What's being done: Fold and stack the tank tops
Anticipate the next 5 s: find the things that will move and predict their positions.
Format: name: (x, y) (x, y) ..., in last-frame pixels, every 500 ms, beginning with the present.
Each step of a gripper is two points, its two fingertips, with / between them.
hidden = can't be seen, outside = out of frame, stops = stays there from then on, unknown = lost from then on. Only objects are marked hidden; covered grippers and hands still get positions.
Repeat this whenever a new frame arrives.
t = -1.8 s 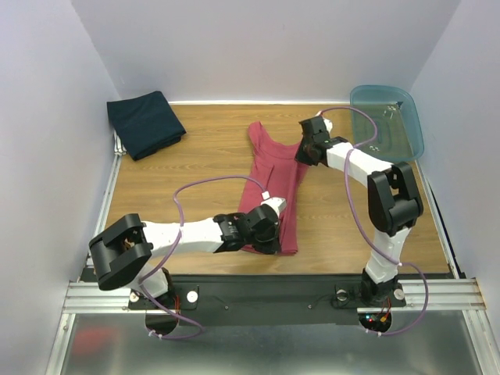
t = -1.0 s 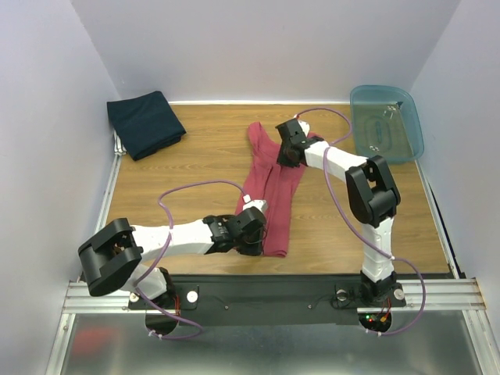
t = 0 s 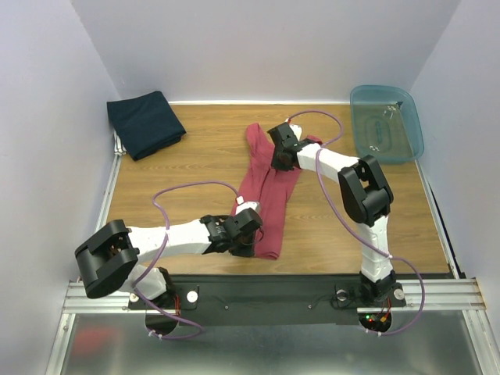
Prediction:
red tank top: (269, 191) (268, 191) (268, 191) (267, 188) (267, 182) stops
robot's left gripper: (252, 253)/(253, 254) (250, 237)/(258, 238) (228, 209)/(235, 208) (240, 164)/(247, 163) (243, 157)/(250, 155) (236, 148)/(244, 146) (278, 184)/(285, 185) (291, 213)/(294, 214) (294, 226)/(295, 226) (300, 229)/(300, 229) (296, 229)/(304, 232)
robot's right gripper: (277, 166)/(279, 167) (271, 156)/(286, 159) (273, 188)/(286, 189) (300, 162)/(309, 165) (283, 142)/(293, 144) (285, 141)/(303, 143) (291, 149)/(302, 151) (286, 151)/(293, 153) (289, 150)/(291, 151) (291, 146)/(291, 146) (286, 148)/(302, 149)

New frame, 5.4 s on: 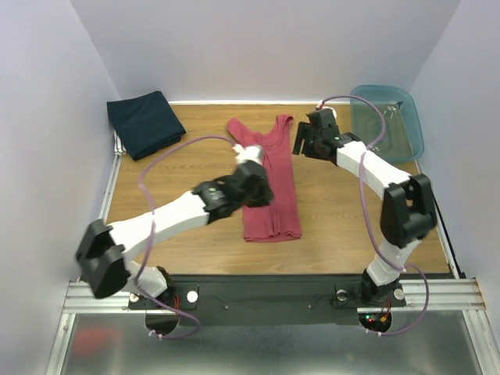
red tank top: (267, 179) (267, 179) (267, 179) (267, 179) (267, 179) (266, 187) (265, 196) (264, 199) (261, 191) (261, 185) (260, 179)
robot's left gripper: (266, 198)/(274, 198) (231, 245)/(241, 242) (239, 243)/(249, 239) (239, 239)/(248, 234) (243, 237)/(251, 233) (250, 236)/(250, 236) (250, 260)/(250, 260) (244, 256)/(244, 256) (241, 226)/(241, 226) (243, 204)/(243, 204) (237, 185)/(237, 185)
robot's right gripper: (295, 150)/(314, 154) (304, 221)/(318, 225) (297, 232)/(311, 236) (293, 230)/(303, 233) (292, 230)/(300, 233) (297, 233)/(297, 233) (300, 250)/(300, 250) (300, 241)/(300, 241) (291, 224)/(291, 224) (284, 203)/(284, 203) (286, 182)/(286, 182)

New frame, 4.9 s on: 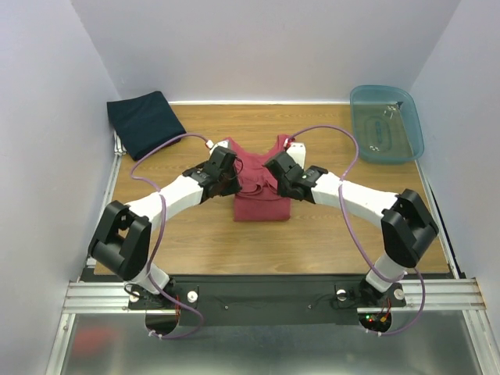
red tank top: (260, 181) (260, 175) (260, 170) (260, 170) (260, 170) (260, 170) (260, 170) (260, 170) (261, 170) (262, 180) (261, 208)
robot's left gripper: (238, 188)/(238, 188) (237, 177)/(237, 177) (236, 171)/(243, 168) (237, 160)/(237, 160) (248, 184)/(248, 184) (252, 167)/(252, 167) (246, 157)/(247, 157) (240, 144)/(243, 142) (247, 168)/(248, 168) (248, 178)/(249, 178) (234, 207)/(236, 206)
robot's right gripper: (287, 188)/(287, 188) (285, 175)/(285, 175) (280, 166)/(292, 167) (284, 164)/(290, 165) (281, 180)/(287, 180) (275, 168)/(281, 169) (280, 158)/(288, 159) (281, 157)/(288, 158) (270, 166)/(277, 166) (272, 175)/(279, 175) (264, 223)/(274, 222)

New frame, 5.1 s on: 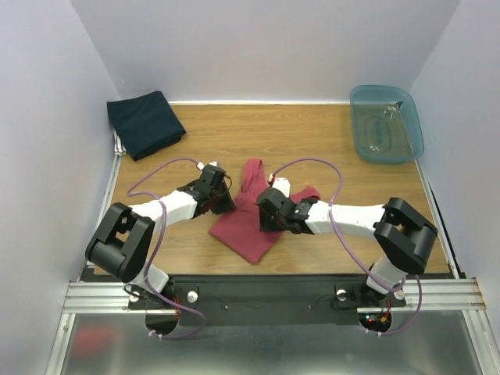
robot's left gripper: (233, 207)/(235, 206) (237, 165)/(241, 164) (238, 165)/(241, 163) (251, 162)/(254, 161) (259, 170)/(262, 169) (263, 169)/(266, 168) (266, 175)/(269, 174) (268, 176)/(270, 175) (269, 179)/(271, 178) (263, 176)/(267, 174) (242, 219)/(242, 219)
robot's right gripper: (262, 223)/(276, 222) (275, 161)/(282, 162) (255, 165)/(263, 166) (261, 167)/(265, 167) (264, 168)/(270, 169) (269, 163)/(275, 164) (262, 154)/(270, 156) (266, 165)/(278, 167) (270, 166)/(274, 167) (274, 165)/(275, 165) (275, 165)/(275, 165)

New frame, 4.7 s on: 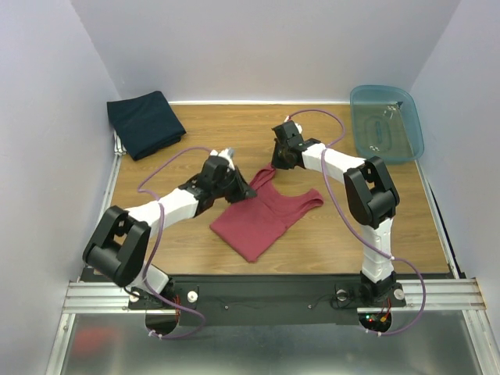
robot's left gripper: (255, 194)/(256, 194) (235, 220)/(235, 220) (233, 211)/(233, 211) (228, 206)/(228, 206) (226, 204)/(226, 204) (275, 177)/(276, 177) (304, 206)/(305, 206) (308, 207)/(309, 207) stops
robot's right gripper: (275, 165)/(275, 165) (275, 164)/(276, 164) (288, 166)/(288, 166) (291, 170)/(291, 170) (290, 165)/(301, 167) (312, 190)/(323, 194) (318, 214)/(326, 218) (313, 220)/(321, 223) (314, 222)/(318, 223) (313, 205)/(313, 205) (313, 201)/(313, 201)

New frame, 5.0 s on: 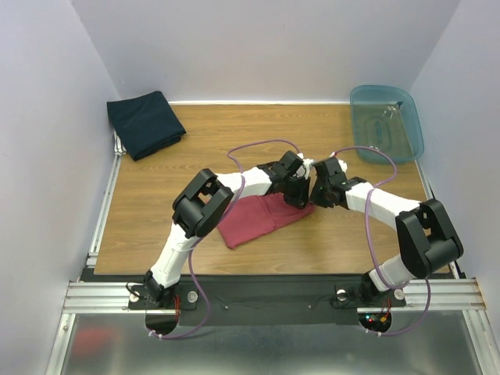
red tank top: (258, 208) (258, 207) (259, 205) (263, 203) (266, 202) (270, 202) stops
robot's left gripper: (309, 209)/(309, 209) (294, 196)/(300, 196) (278, 194)/(282, 194) (259, 212)/(261, 212) (262, 222)/(263, 222) (273, 223)/(274, 223) (270, 221)/(278, 219) (223, 200)/(229, 196) (220, 229)/(227, 222) (223, 230)/(229, 223) (226, 226)/(230, 221)
robot's right gripper: (313, 201)/(313, 201) (312, 196)/(312, 196) (309, 185)/(310, 185) (306, 183)/(306, 183) (309, 174)/(311, 174) (305, 164)/(311, 165) (297, 155)/(315, 156) (278, 171)/(295, 170) (256, 244)/(271, 234) (261, 252)/(274, 240) (266, 251)/(273, 243)

